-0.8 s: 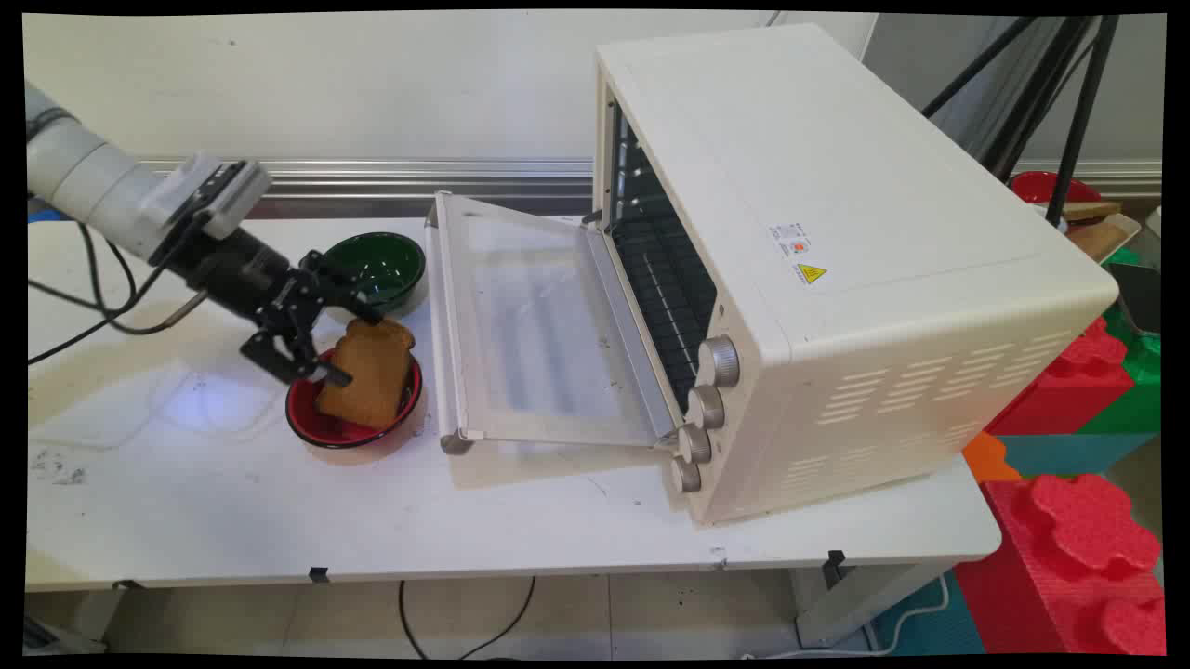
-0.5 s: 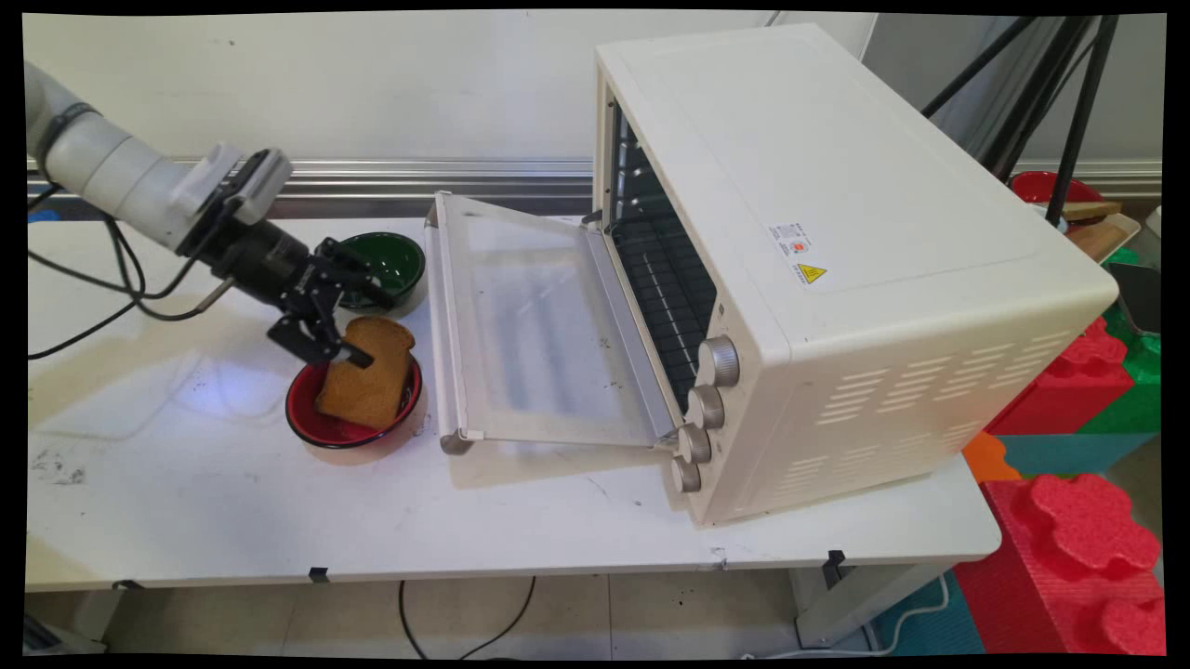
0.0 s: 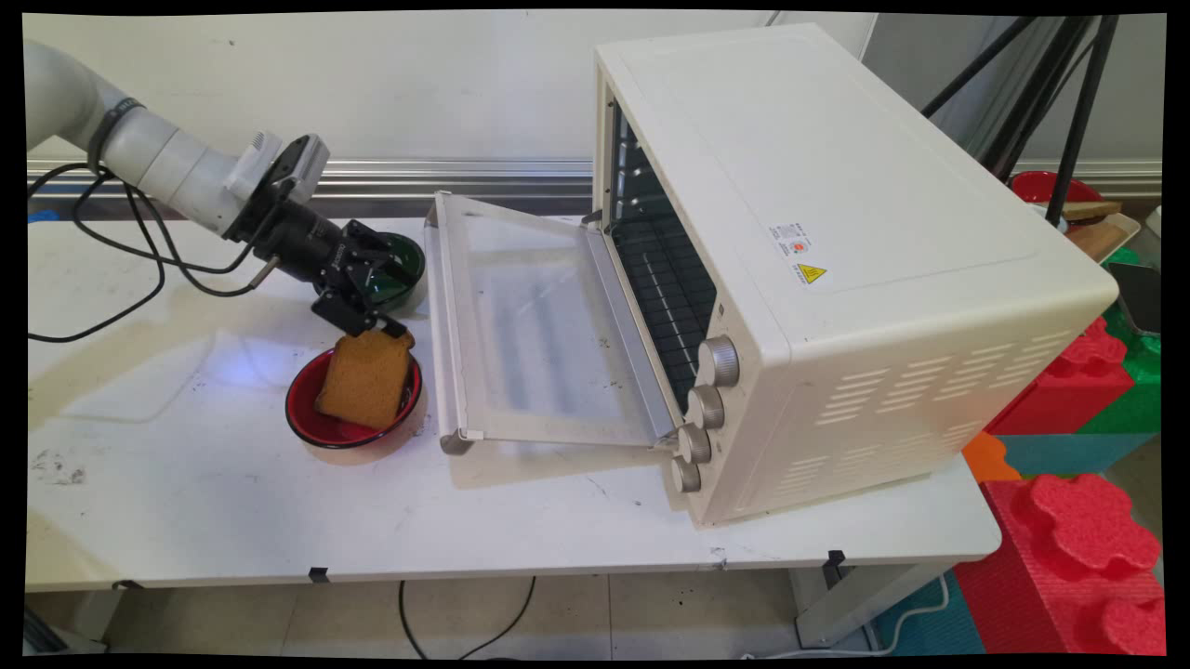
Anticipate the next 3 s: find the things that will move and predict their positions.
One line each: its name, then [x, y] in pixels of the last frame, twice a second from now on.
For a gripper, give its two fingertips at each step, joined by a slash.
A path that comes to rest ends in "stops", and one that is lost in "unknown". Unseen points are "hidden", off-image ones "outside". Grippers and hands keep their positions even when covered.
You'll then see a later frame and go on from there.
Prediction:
glass oven door with handle: [535, 327] [535, 327] [535, 327] [537, 324] [544, 309] [551, 295] [588, 268]
black robot gripper: [402, 333]/[411, 281] [415, 314]/[418, 287] [426, 299]/[426, 290] [434, 289]/[434, 280] [447, 267]/[447, 257] [460, 244]/[460, 235] [490, 204]/[490, 194]

